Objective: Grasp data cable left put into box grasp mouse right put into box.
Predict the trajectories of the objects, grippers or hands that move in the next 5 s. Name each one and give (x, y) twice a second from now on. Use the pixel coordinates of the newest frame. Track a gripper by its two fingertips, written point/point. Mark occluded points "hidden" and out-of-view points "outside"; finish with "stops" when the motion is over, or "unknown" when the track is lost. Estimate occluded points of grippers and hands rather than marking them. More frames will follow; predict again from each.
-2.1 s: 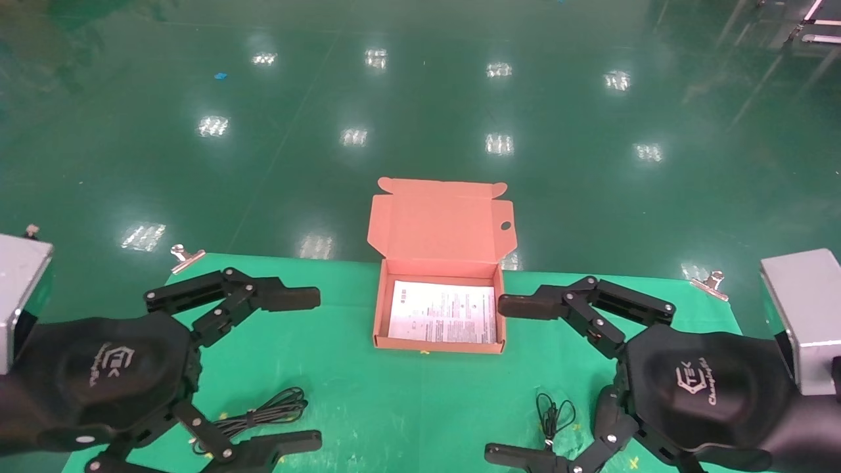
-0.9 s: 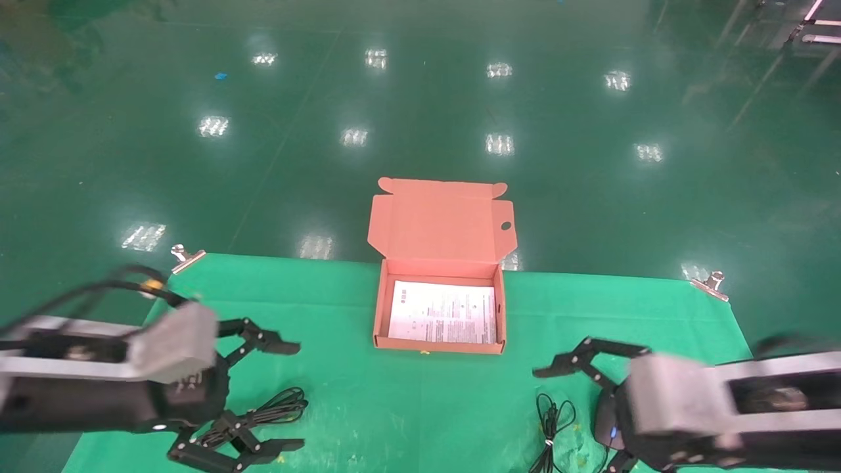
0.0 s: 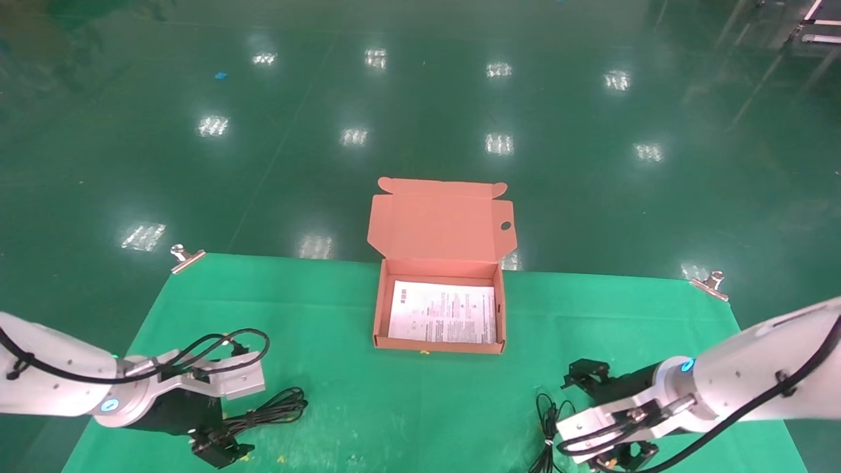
black coiled data cable: (252, 418) (252, 418) (252, 418) (252, 418) (252, 419) (240, 413) (212, 342) (221, 268) (259, 219) (264, 215) (257, 223)
black wired mouse: (608, 420) (608, 420) (608, 420) (608, 420) (608, 420) hidden (599, 368) (546, 328) (458, 263) (432, 242) (427, 263)
robot's left gripper: (246, 452)/(242, 398) (250, 455)/(241, 406) (248, 452)/(237, 405) (248, 449)/(237, 404) (249, 444)/(241, 409) (237, 428)/(234, 414) (194, 356)/(192, 350) (211, 251)/(210, 245) (263, 217)/(261, 211) (264, 226)/(263, 220) (247, 243)/(246, 237)
robot's right gripper: (598, 457)/(567, 402) (581, 467)/(554, 415) (570, 463)/(543, 414) (566, 462)/(541, 414) (561, 456)/(542, 420) (561, 436)/(554, 422) (599, 344)/(598, 340) (559, 197)/(559, 193) (475, 136)/(474, 132) (463, 153)/(462, 149) (457, 195)/(456, 192)

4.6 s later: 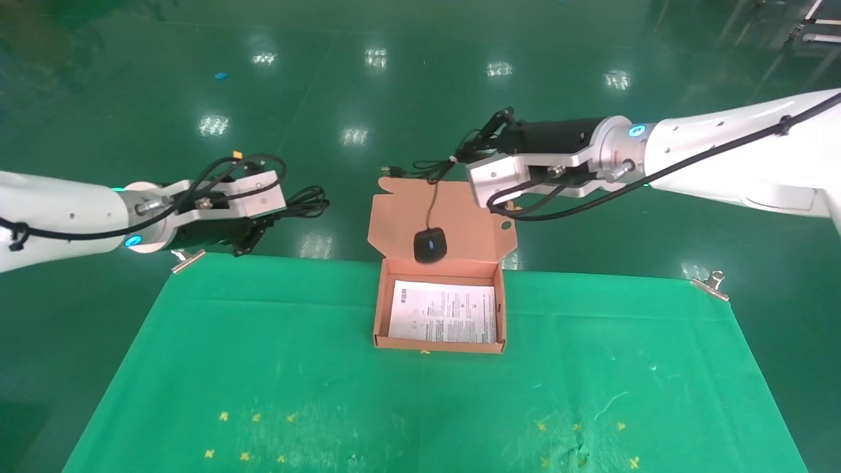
black coiled data cable: (263, 217) (256, 224) (249, 232) (247, 236) (249, 238) (313, 255) (393, 277) (434, 289) (437, 296) stops
black wired mouse: (430, 240) (426, 268) (423, 296) (423, 310) (425, 314) stops
robot's left gripper: (260, 231)/(259, 225) (247, 243)/(245, 237) (247, 243)/(245, 238) (247, 243)/(245, 238) (249, 245)/(247, 239) (304, 257)/(303, 252) (395, 276)/(395, 270) (430, 294)/(430, 289) (431, 295)/(431, 288) (421, 278)/(421, 256) (399, 252)/(391, 212)
robot's right gripper: (464, 159)/(463, 155) (455, 207)/(454, 203) (462, 254)/(462, 250) (468, 287)/(468, 284) (463, 291)/(463, 285) (478, 272)/(481, 252) (546, 253)/(559, 209) (563, 265)/(581, 212) (563, 267)/(582, 212) (570, 255)/(589, 200) (579, 252)/(597, 195)

